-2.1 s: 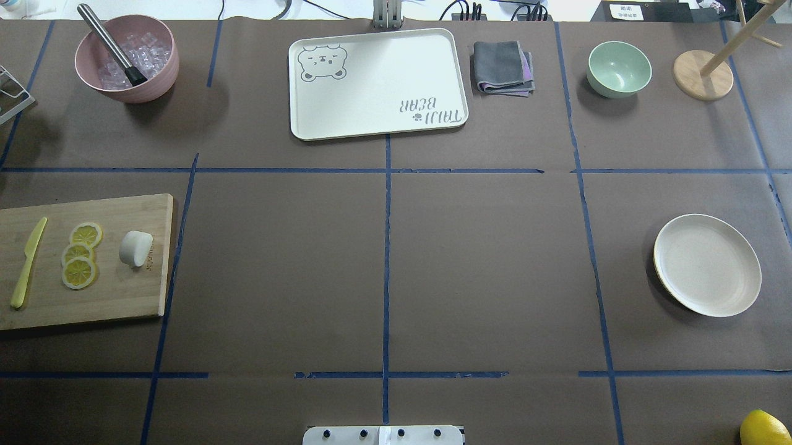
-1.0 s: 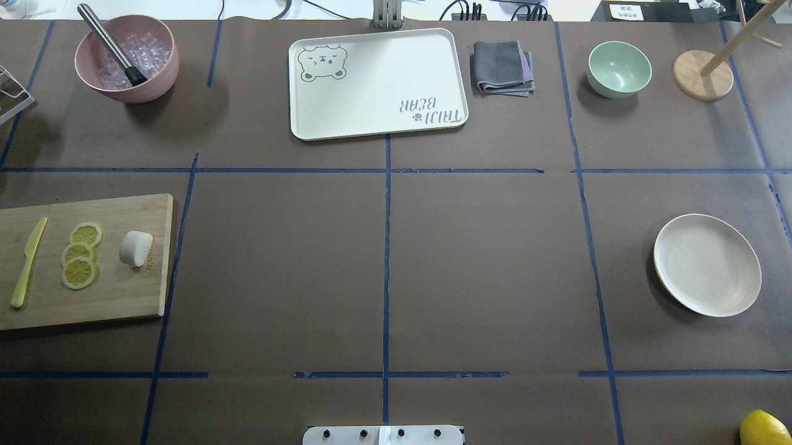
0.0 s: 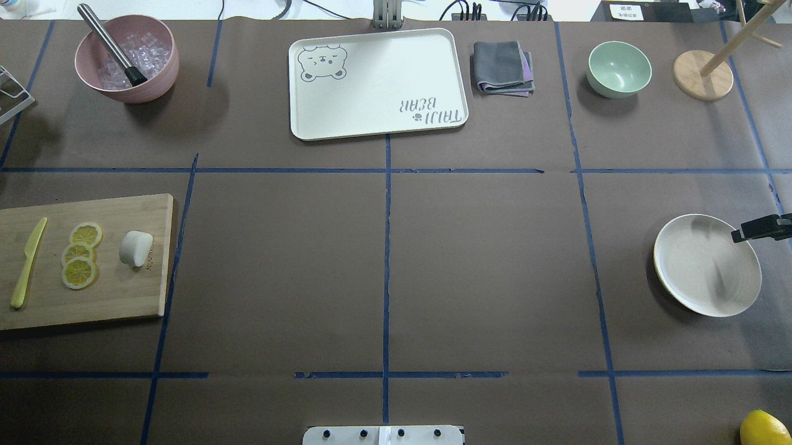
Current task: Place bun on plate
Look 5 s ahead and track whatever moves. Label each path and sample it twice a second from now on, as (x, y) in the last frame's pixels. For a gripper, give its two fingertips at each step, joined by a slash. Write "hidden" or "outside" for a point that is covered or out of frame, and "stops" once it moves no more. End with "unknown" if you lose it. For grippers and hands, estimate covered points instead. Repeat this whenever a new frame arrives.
round cream plate: (707, 265) (707, 265) (696, 260) (666, 248) (546, 180) (422, 203) (390, 238) (379, 244) stops
robot's right gripper: (735, 237)/(773, 235) (732, 255)/(766, 252) (739, 255)/(744, 254) (708, 236)/(710, 236) (593, 169)/(595, 169) (475, 200)/(478, 201) (439, 238)/(441, 239) (427, 241)/(438, 243) (493, 177)/(535, 179) (665, 120)/(713, 108) outside

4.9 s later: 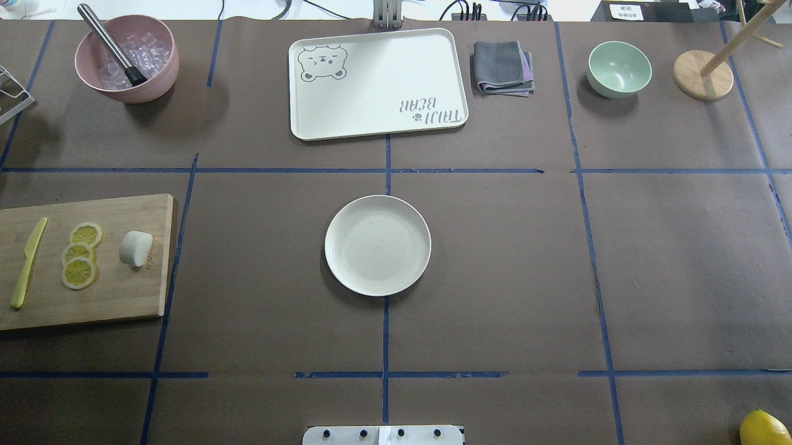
small white bun: (136, 248) (136, 248) (136, 248) (136, 248) (143, 244) (154, 236) (205, 221) (312, 229) (371, 244) (380, 257) (380, 257)
robot's left gripper: outside outside (47, 190)/(95, 196) (103, 231)/(147, 240) (109, 240)/(149, 248) (136, 241)/(145, 243) (200, 215)/(208, 216) (317, 225)/(327, 224) (370, 245)/(381, 244) (365, 253)/(398, 251) (339, 232)/(385, 230)

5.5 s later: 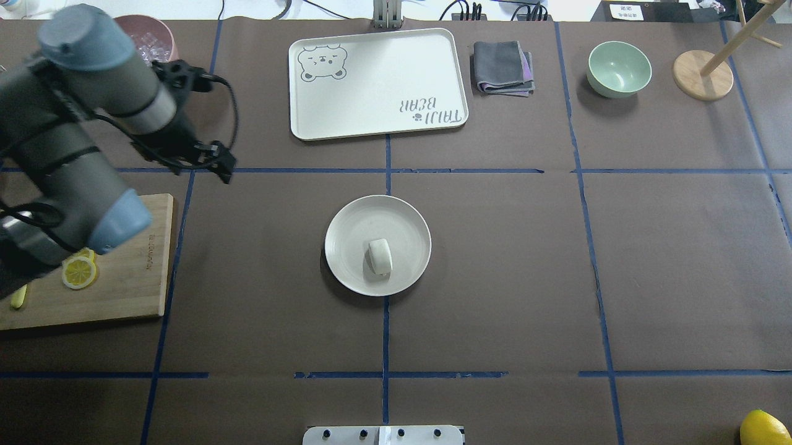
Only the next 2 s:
robot's left gripper: (184, 171)/(230, 179) outside/(19, 162) outside outside outside

